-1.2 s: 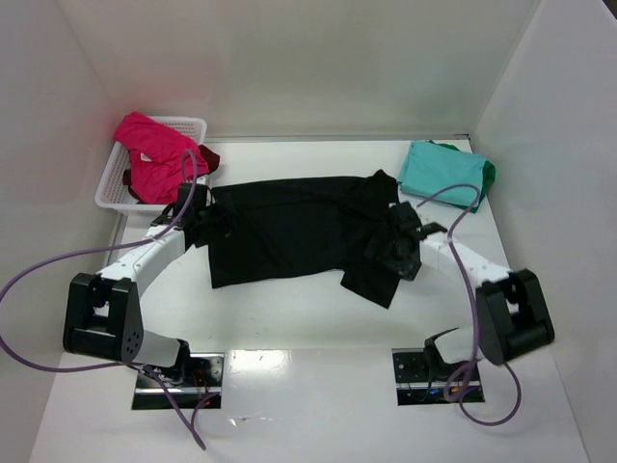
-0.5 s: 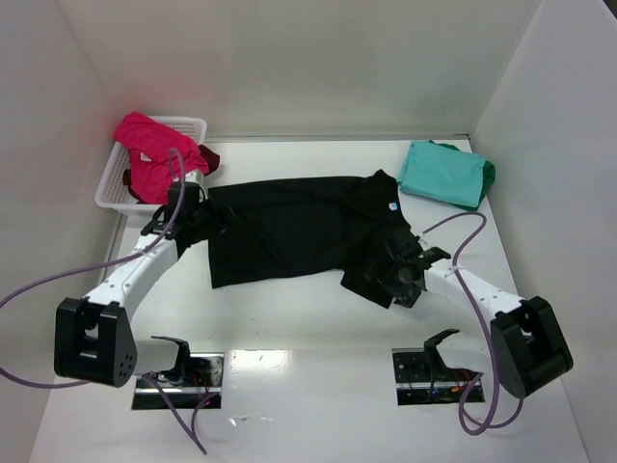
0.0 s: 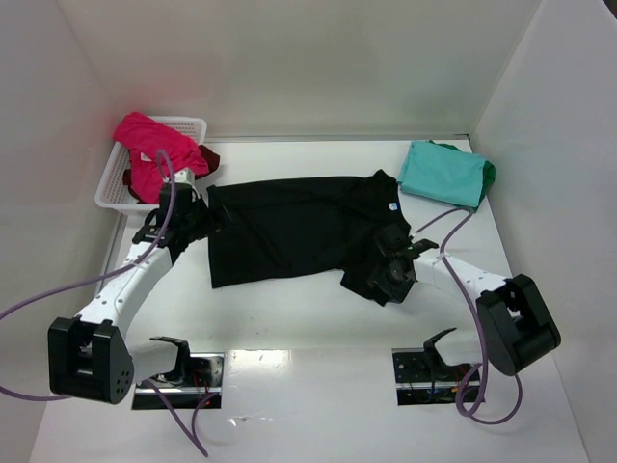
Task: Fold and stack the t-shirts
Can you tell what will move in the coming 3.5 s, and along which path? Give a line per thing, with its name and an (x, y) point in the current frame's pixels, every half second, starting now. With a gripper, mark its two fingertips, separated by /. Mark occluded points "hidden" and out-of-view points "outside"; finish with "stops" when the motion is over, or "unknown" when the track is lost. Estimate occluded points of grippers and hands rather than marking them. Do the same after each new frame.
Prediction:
black t-shirt: (312, 231) (312, 229) (310, 228) (310, 228) (310, 228) (310, 225) (307, 217) (307, 214)
robot's left gripper: (207, 227)/(233, 215) (203, 252)/(229, 237) (199, 282)/(220, 262) (203, 292)/(223, 274) (212, 282)/(217, 278) (211, 270)/(211, 270) (208, 243)/(208, 243) (210, 219)/(210, 219)
robot's right gripper: (373, 289)/(388, 299) (377, 289)/(381, 292) (372, 272)/(375, 275) (370, 266)/(374, 269) (372, 263)/(375, 266) (379, 258)/(379, 258) (393, 228)/(393, 228) (390, 210)/(390, 210)

